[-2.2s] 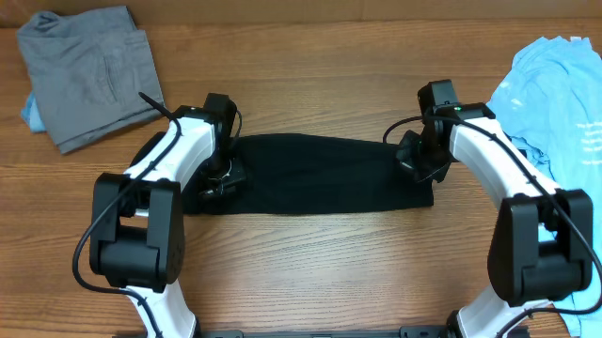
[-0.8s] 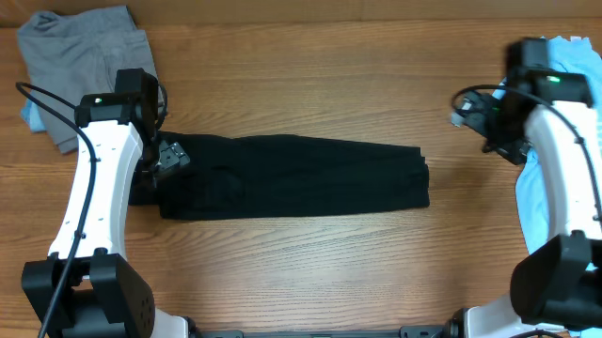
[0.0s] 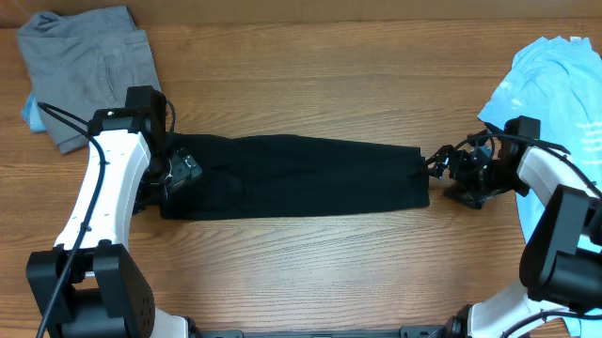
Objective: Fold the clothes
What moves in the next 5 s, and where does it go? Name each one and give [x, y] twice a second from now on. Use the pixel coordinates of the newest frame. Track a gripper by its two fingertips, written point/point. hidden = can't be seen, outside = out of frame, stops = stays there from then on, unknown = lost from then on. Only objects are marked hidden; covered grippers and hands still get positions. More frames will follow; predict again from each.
black garment: [287, 177] [287, 177] [285, 177] [277, 177] [268, 177] [264, 177] [260, 178] stops
robot's right gripper: [417, 170]/[443, 192] [396, 188]/[402, 192] [429, 187]/[429, 187] [373, 172]/[374, 172] [334, 175]/[335, 175] [296, 191]/[298, 191] [269, 194]/[303, 194] [289, 177]/[326, 181] [280, 187]/[304, 190] [250, 148]/[280, 151] [305, 133]/[338, 150]

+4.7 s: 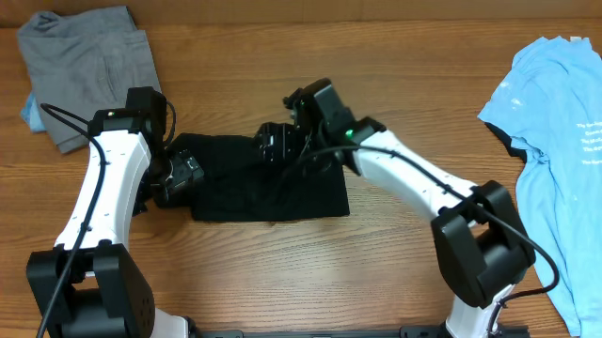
black garment: [259, 178] [259, 178] [259, 178] [259, 178] [259, 178] [259, 178] [259, 178] [259, 178] [259, 178] [260, 174] [264, 166]
robot's right gripper: [253, 148]/[287, 154] [282, 157]/[315, 168] [264, 160]/[267, 161] [322, 135]/[323, 136] [296, 173]/[299, 174] [272, 175]/[275, 176] [249, 176]/[250, 177] [273, 160]/[278, 159] [269, 202]/[273, 203] [241, 197]/[248, 197] [262, 142]/[268, 147]

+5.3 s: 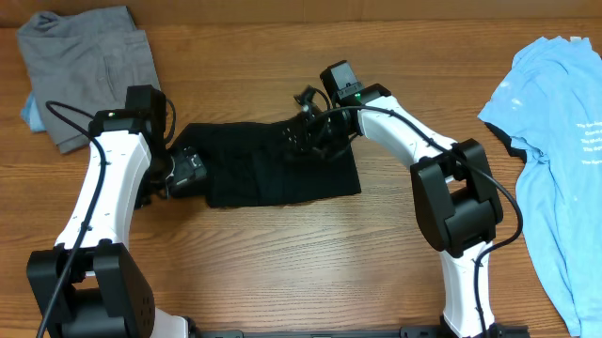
robot's left gripper: [150, 203]/[194, 181] [129, 189]/[166, 163] [166, 177]/[195, 156] [182, 184]/[182, 184] [175, 155]/[175, 155] [256, 131]/[259, 131] [273, 138]/[279, 137] [275, 149]/[291, 145] [215, 164]/[262, 157] [233, 172]/[277, 175] [253, 156]/[254, 156]
robot's right gripper: [276, 150]/[288, 156] [325, 150]/[370, 152] [331, 157]/[378, 159] [326, 150]/[371, 151] [298, 164]/[330, 165] [275, 180]/[306, 181] [281, 176]/[310, 181] [306, 169]/[334, 177] [301, 169]/[331, 175] [301, 171]/[331, 175] [298, 176]/[324, 179]

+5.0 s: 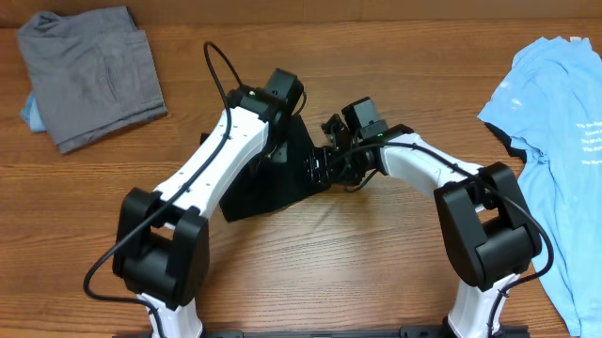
black garment: [269, 169] [276, 165] [285, 164] [293, 164] [293, 162] [293, 161] [293, 161] [297, 162] [304, 162] stops
robot's left gripper: [253, 156]/[254, 156] [298, 127]/[298, 127] [311, 147]/[312, 147] [298, 153]/[340, 155] [232, 137]/[280, 128] [231, 150]/[278, 142] [231, 150]/[278, 142] [227, 150]/[275, 143] [240, 148]/[287, 140] [273, 166]/[312, 164] [268, 174]/[304, 173]
robot's right gripper: [298, 176]/[324, 179] [304, 182]/[312, 183] [311, 182]/[318, 184] [344, 155]/[372, 166] [327, 147]/[353, 155] [326, 157]/[342, 162] [318, 163]/[319, 163] [345, 173]/[346, 173] [347, 174]/[347, 174] [346, 188]/[350, 189] [349, 189]/[349, 189]

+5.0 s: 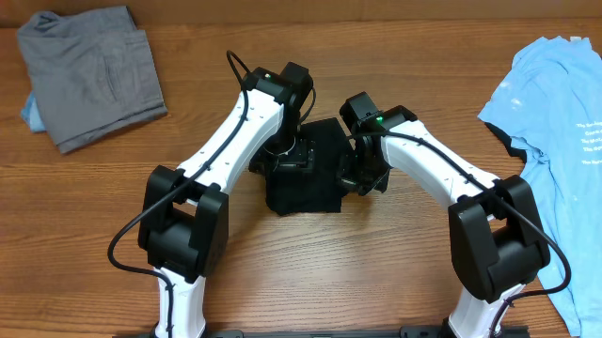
robot's left gripper: [268, 174]/[304, 173] [282, 180]/[282, 180] [278, 202]/[278, 202] [288, 142]/[301, 142] [289, 159]/[297, 158] [264, 153]/[301, 152] [281, 191]/[290, 190] [282, 198]/[287, 197] [265, 182]/[285, 179] [220, 162]/[265, 151] [201, 164]/[245, 148]
robot's right gripper: [349, 189]/[349, 189] [348, 187]/[348, 187] [348, 186]/[348, 187] [349, 183]/[350, 183] [351, 184]/[351, 184] [343, 155]/[379, 171] [332, 117]/[333, 118] [310, 145]/[310, 145] [348, 145]/[349, 145] [329, 157]/[329, 157] [308, 200]/[309, 200]

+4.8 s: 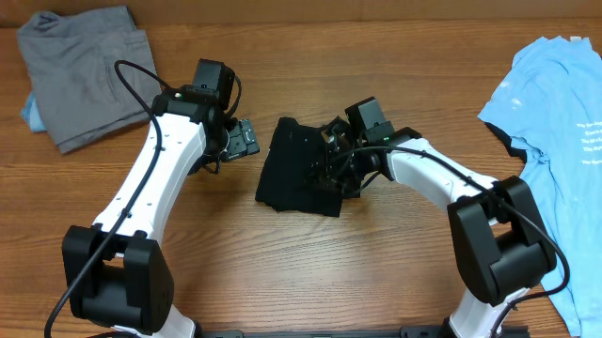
black garment: [309, 168] [309, 167] [309, 168] [307, 168] [301, 167] [221, 103] [149, 61] [99, 69] [93, 77] stops
robot's left gripper: [200, 164]/[245, 148] [202, 164]/[246, 148] [239, 156]/[278, 143] [272, 163]/[304, 155] [288, 162]/[291, 161] [197, 86]/[201, 86] [130, 50]/[134, 50] [71, 72]/[76, 70] [37, 87]/[81, 72] [60, 43]/[60, 43] [69, 101]/[69, 101]
robot's right gripper: [302, 181]/[302, 181] [311, 205]/[312, 205] [331, 175]/[373, 186] [334, 177]/[376, 187] [334, 177]/[376, 187] [341, 189]/[385, 198] [348, 194]/[391, 202] [350, 199]/[394, 208] [350, 200]/[395, 209] [349, 199]/[395, 207] [351, 209]/[396, 217]

